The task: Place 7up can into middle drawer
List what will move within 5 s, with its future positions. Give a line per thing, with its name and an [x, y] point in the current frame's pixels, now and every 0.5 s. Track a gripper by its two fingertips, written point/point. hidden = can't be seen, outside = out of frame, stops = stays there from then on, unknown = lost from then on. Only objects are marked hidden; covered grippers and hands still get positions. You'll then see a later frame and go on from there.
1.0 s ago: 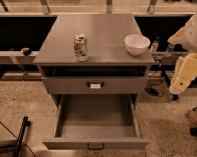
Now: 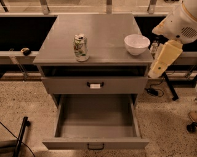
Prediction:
green and white 7up can: [81, 48] [81, 48] [81, 48] [81, 48] [81, 48] [79, 49] [83, 49] [89, 50] [95, 55] [98, 71] [98, 94]
robot gripper with yellow fingers: [152, 76]/[153, 31] [123, 64]/[127, 27] [93, 53]/[104, 22] [83, 49]/[94, 23] [74, 48]/[83, 32] [72, 50]/[75, 42] [78, 50]/[80, 42] [85, 52]/[87, 42] [91, 57]/[93, 48] [94, 73]/[96, 63] [96, 97]/[96, 87]

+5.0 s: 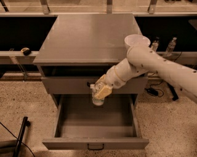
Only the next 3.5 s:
green and white 7up can: [98, 94] [98, 96] [99, 109] [99, 121] [98, 124] [96, 125] stops
robot gripper with yellow fingers: [96, 97]/[96, 87] [96, 99]/[96, 89] [96, 113]/[96, 102] [97, 125]/[96, 115] [95, 127]/[95, 117] [94, 128]/[94, 118] [94, 131]/[94, 117] [98, 137]/[97, 109]

